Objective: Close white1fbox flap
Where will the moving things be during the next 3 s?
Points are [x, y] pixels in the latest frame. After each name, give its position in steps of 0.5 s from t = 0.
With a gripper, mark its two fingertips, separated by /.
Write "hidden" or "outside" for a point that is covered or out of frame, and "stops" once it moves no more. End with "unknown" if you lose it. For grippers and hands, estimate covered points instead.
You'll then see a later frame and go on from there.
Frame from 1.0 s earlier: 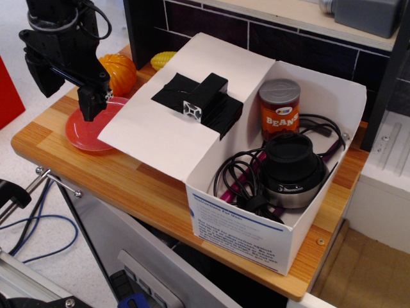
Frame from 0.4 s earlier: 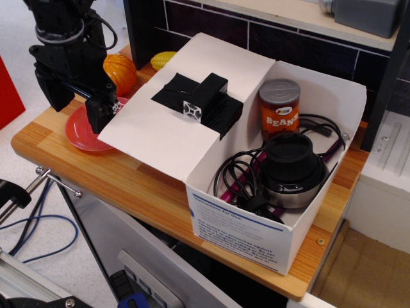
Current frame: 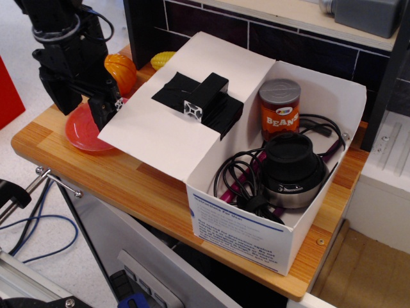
white box flap: [190, 105] [196, 99] [205, 93] [237, 97] [261, 112] [281, 134] [284, 138]
white cardboard box: [274, 166] [278, 168] [282, 171] stops
black robot gripper: [68, 113]/[104, 132] [74, 83]/[113, 113] [85, 57]/[126, 98] [157, 53]/[206, 98] [232, 63]/[290, 107] [272, 111]/[335, 141] [280, 144]/[341, 172]

